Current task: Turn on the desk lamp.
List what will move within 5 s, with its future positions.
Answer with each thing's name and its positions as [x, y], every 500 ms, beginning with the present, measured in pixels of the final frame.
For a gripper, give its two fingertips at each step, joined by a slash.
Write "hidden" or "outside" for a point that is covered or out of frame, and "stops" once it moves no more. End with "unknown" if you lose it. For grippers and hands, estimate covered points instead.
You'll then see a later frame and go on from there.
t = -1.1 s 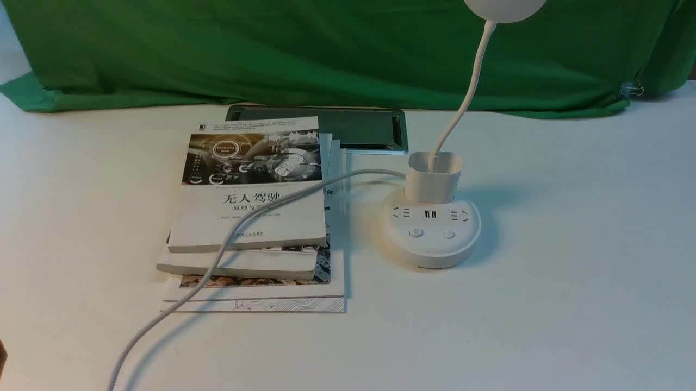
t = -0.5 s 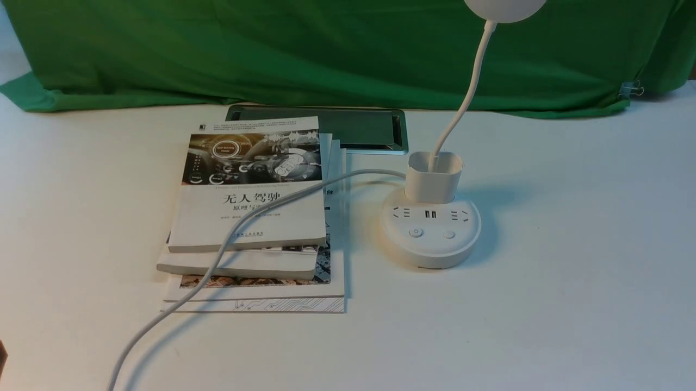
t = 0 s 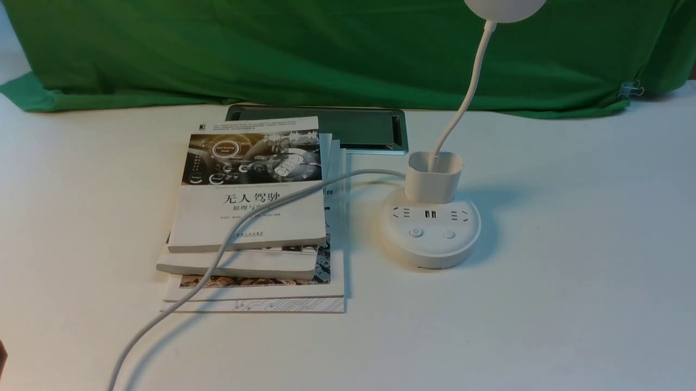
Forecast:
robot's right gripper: outside outside outside outside [603, 194]/[605, 192] [478, 214]/[480, 213] [455, 218]/[457, 216] [452, 228]/[454, 227] [449, 239]/[452, 236] [478, 220]/[483, 217] [602, 175]/[612, 171]

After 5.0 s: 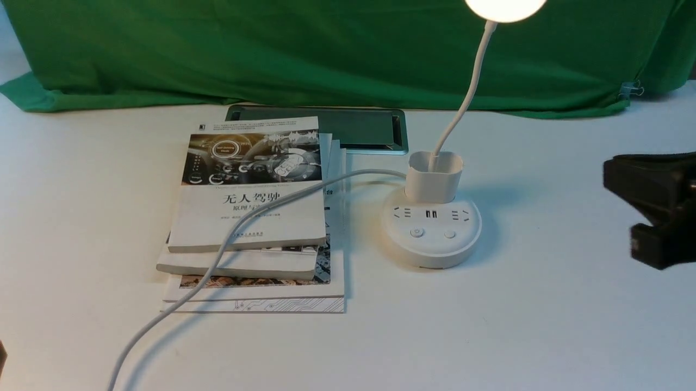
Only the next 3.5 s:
robot's right gripper: [610, 173]/[620, 169] [695, 230]/outside outside outside outside stops

